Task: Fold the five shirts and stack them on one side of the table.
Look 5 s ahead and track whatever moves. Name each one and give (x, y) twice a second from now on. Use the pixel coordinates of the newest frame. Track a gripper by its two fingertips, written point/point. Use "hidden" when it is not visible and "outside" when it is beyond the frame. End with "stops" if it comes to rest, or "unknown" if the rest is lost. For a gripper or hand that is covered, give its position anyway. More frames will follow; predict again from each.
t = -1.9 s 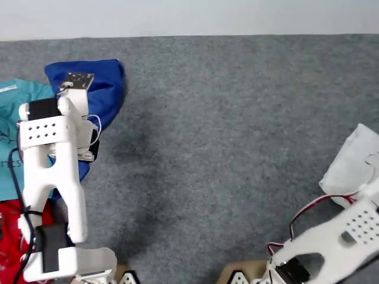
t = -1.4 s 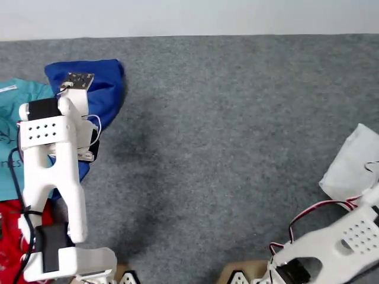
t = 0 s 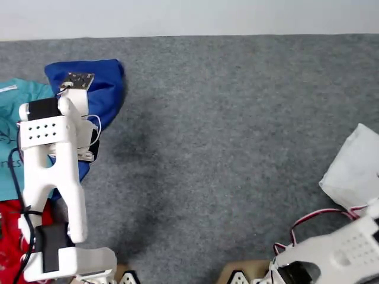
right gripper: outside outside outside (361, 160)/(367, 163) (363, 160)/(369, 163) (371, 183)/(377, 186) outside outside outside outside outside

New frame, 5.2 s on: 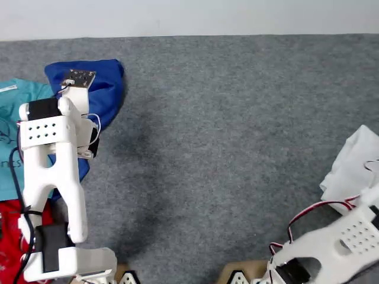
right gripper: outside outside outside outside (336, 159)/(342, 162) (350, 151)/(356, 154) (354, 155)/(360, 158) (357, 159)/(363, 162) (357, 158)/(363, 161) (350, 155)/(356, 158) (358, 160)/(364, 163)

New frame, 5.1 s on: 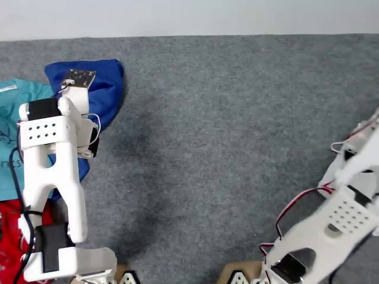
blue printed T-shirt: (82, 120) (82, 120) (82, 120) (82, 120) (91, 113) (135, 122) (160, 130) stops
left gripper: (75, 138)/(82, 139) (67, 125)/(75, 126) (52, 117)/(67, 115) (68, 121)/(86, 124) (98, 108)/(106, 111) (160, 120)/(164, 123) (185, 122)/(200, 130) (133, 105)/(153, 112) (126, 117)/(145, 126) (131, 116)/(145, 123) (135, 108)/(144, 114)
right gripper: (361, 162)/(367, 164) (360, 162)/(366, 165) (336, 177)/(342, 180) (327, 182)/(333, 185) (327, 182)/(333, 185) (340, 185)/(346, 188) (346, 187)/(352, 190) (349, 186)/(355, 189) (338, 194)/(344, 197) (337, 195)/(343, 198) (339, 192)/(345, 195)

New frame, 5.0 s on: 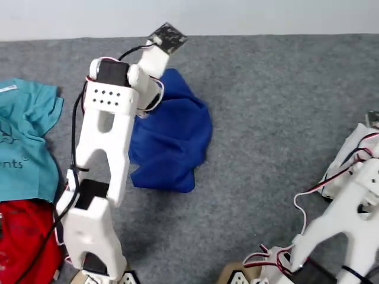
blue printed T-shirt: (161, 131) (161, 131) (169, 127) (173, 136) (148, 172) (143, 176) (140, 174) (139, 174) (139, 174) (139, 174) (137, 178)
left gripper: (135, 108)/(144, 114) (141, 113)/(156, 120) (155, 111)/(160, 114) (147, 110)/(152, 114) (96, 138)/(102, 140) (79, 141)/(85, 142) (68, 138)/(83, 138) (44, 144)/(63, 142) (41, 147)/(62, 147) (39, 151)/(59, 149) (39, 151)/(58, 150)
right gripper: (339, 192)/(345, 195) (331, 201)/(337, 204) (329, 203)/(335, 206) (329, 203)/(335, 206) (329, 203)/(335, 206) (305, 193)/(312, 195) (237, 197)/(245, 195) (210, 218)/(222, 205) (190, 224)/(205, 206) (185, 223)/(200, 205) (186, 224)/(193, 217)

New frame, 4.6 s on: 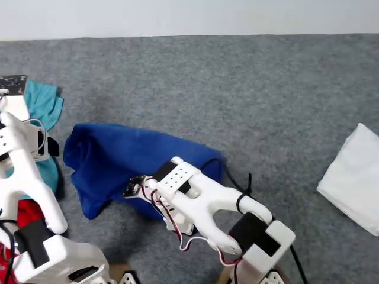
blue printed T-shirt: (139, 174) (137, 179) (134, 172) (140, 164) (153, 158) (153, 158) (153, 158) (153, 158) (158, 152) (166, 145) (162, 122)
folded white shirt: (357, 179) (358, 186) stops
left gripper: (39, 151)/(58, 150) (39, 151)/(58, 150) (32, 144)/(52, 141) (70, 142)/(91, 146) (118, 183)/(138, 193) (120, 186)/(141, 196) (113, 183)/(134, 193) (115, 181)/(134, 192) (109, 153)/(122, 160) (101, 118)/(108, 121) (69, 69)/(77, 74)
right gripper: (185, 223)/(200, 205) (187, 225)/(191, 220) (196, 184)/(200, 180) (216, 163)/(221, 160) (233, 153)/(238, 151) (233, 153)/(238, 151) (233, 153)/(238, 151) (233, 153)/(238, 151) (242, 144)/(247, 142) (253, 132)/(258, 131) (276, 104)/(282, 102)

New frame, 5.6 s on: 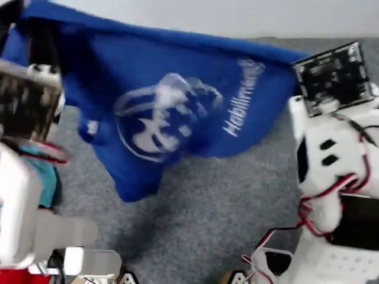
blue printed T-shirt: (155, 90) (165, 104) (173, 125) (189, 150) (194, 160) (194, 160) (194, 160) (194, 159) (184, 147) (171, 132) (163, 123)
left gripper: (23, 7)/(33, 17) (22, 7)/(32, 23) (75, 40)/(84, 51) (126, 89)/(132, 94) (143, 107)/(150, 111) (136, 112)/(150, 120) (125, 118)/(144, 131) (134, 121)/(142, 126) (105, 90)/(114, 97) (68, 49)/(79, 62) (45, 25)/(58, 41)
right gripper: (308, 64)/(315, 62) (316, 70)/(323, 67) (301, 95)/(307, 93) (284, 117)/(289, 115) (275, 125)/(280, 123) (273, 129)/(279, 126) (273, 129)/(279, 127) (275, 127)/(280, 124) (293, 121)/(299, 119) (315, 115)/(323, 112) (329, 111)/(337, 108)

